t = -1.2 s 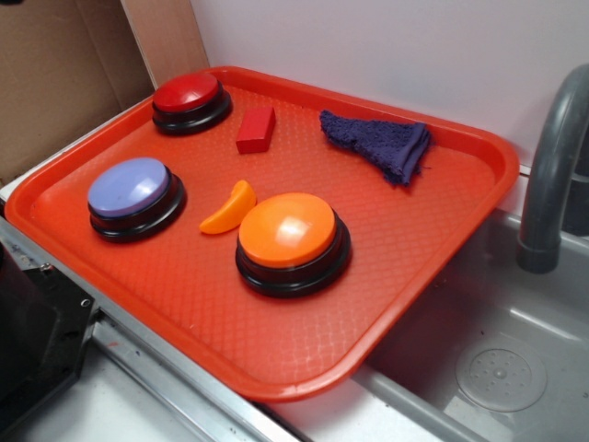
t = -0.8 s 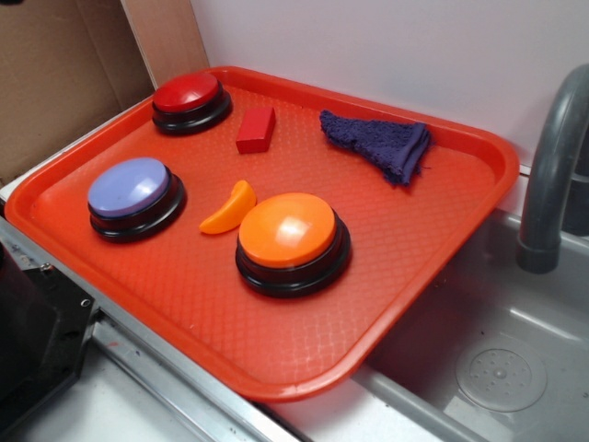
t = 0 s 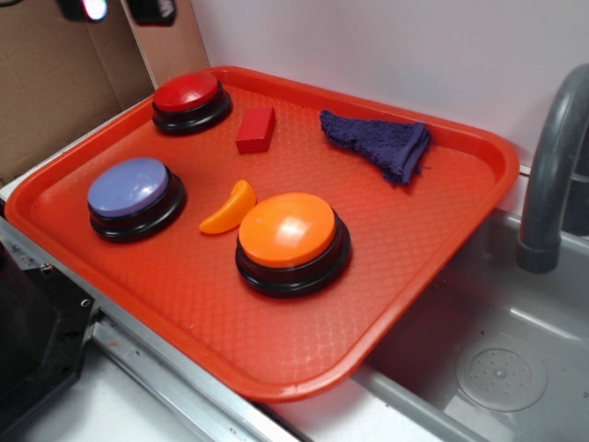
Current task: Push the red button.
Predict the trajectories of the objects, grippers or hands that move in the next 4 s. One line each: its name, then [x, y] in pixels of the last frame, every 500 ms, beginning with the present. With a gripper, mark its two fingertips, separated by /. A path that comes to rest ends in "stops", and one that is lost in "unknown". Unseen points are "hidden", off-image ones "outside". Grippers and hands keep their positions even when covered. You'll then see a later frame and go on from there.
robot's right gripper: [102, 22]/[159, 25] [109, 33]/[166, 35] [137, 83]/[189, 86] [163, 84]/[214, 87] [159, 89]/[210, 93] [139, 86]/[191, 90] [126, 43]/[183, 42] [133, 39]/[190, 37] [133, 23]/[192, 21]

